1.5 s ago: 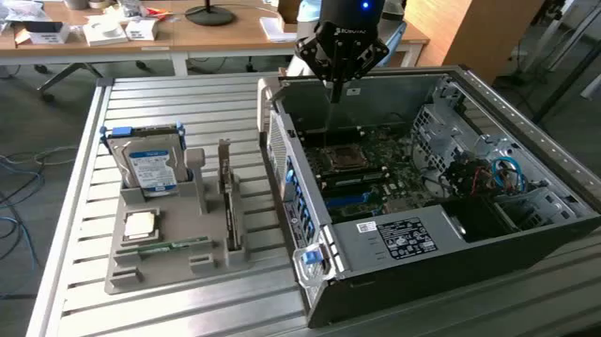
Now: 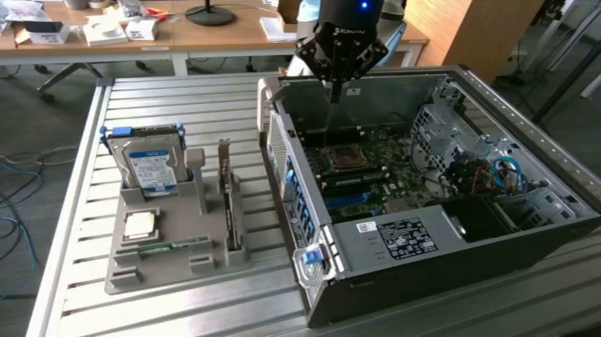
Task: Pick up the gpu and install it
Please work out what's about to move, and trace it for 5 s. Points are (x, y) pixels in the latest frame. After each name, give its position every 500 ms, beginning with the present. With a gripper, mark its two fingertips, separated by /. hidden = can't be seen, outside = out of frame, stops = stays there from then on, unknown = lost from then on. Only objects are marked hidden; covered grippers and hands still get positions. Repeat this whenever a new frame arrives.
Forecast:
gripper: (331, 97)/(331, 97) (325, 98)/(324, 98) (317, 99)/(316, 99) (308, 100)/(308, 100) (300, 101)/(299, 101) (291, 102)/(290, 102) (280, 103)/(280, 103) (270, 104)/(269, 104) (260, 104)/(260, 104) (250, 104)/(250, 104) (240, 105)/(239, 105)

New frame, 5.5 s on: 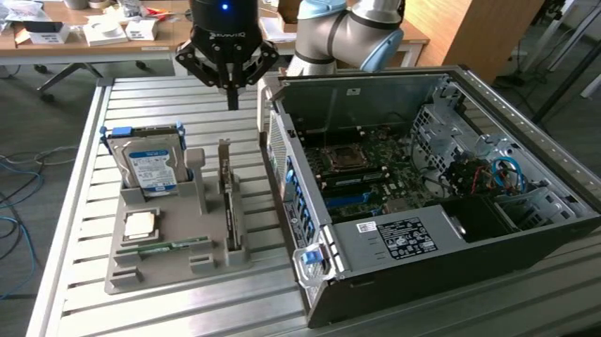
gripper: (233, 105)/(233, 105) (227, 106)/(226, 106) (226, 106)/(226, 106) (226, 109)/(226, 109) (226, 115)/(226, 115) (225, 122)/(225, 122) (224, 127)/(224, 127) (224, 131)/(224, 131) (223, 135)/(223, 135) (222, 140)/(221, 140) (221, 142)/(221, 143)

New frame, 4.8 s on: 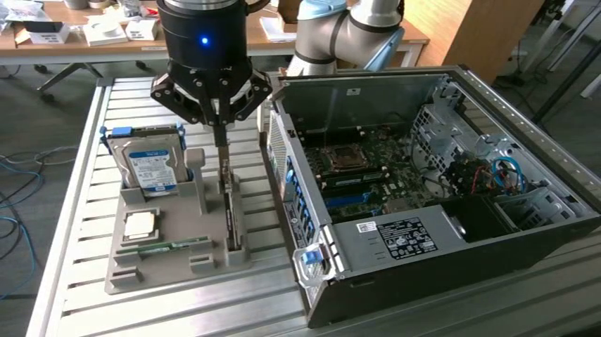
gripper: (221, 142)/(221, 142) (221, 143)/(221, 143) (221, 143)/(221, 143) (221, 143)/(221, 143) (226, 142)/(216, 143) (233, 141)/(209, 143) (236, 141)/(206, 143) (236, 147)/(207, 149) (236, 151)/(208, 153) (237, 155)/(208, 157) (237, 160)/(209, 162)

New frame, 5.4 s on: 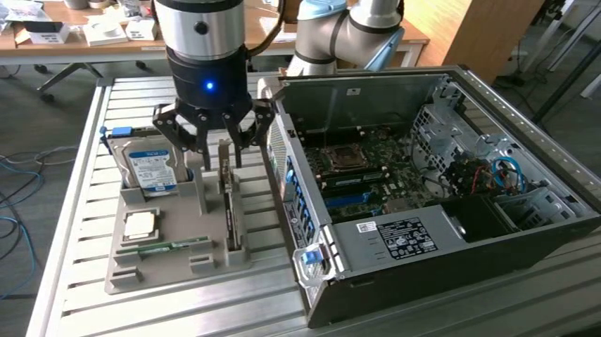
gripper: (237, 163)/(209, 165) (237, 167)/(210, 170) (238, 171)/(211, 174) (238, 176)/(211, 178) (238, 180)/(212, 182) (238, 183)/(213, 186) (238, 187)/(213, 190) (239, 191)/(214, 193) stops

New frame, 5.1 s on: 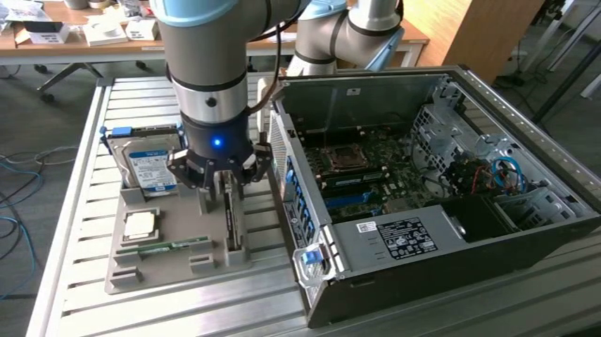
gripper: (240, 195)/(215, 197) (240, 197)/(216, 200) (240, 199)/(216, 202) (240, 202)/(217, 204) (241, 204)/(217, 206) stops

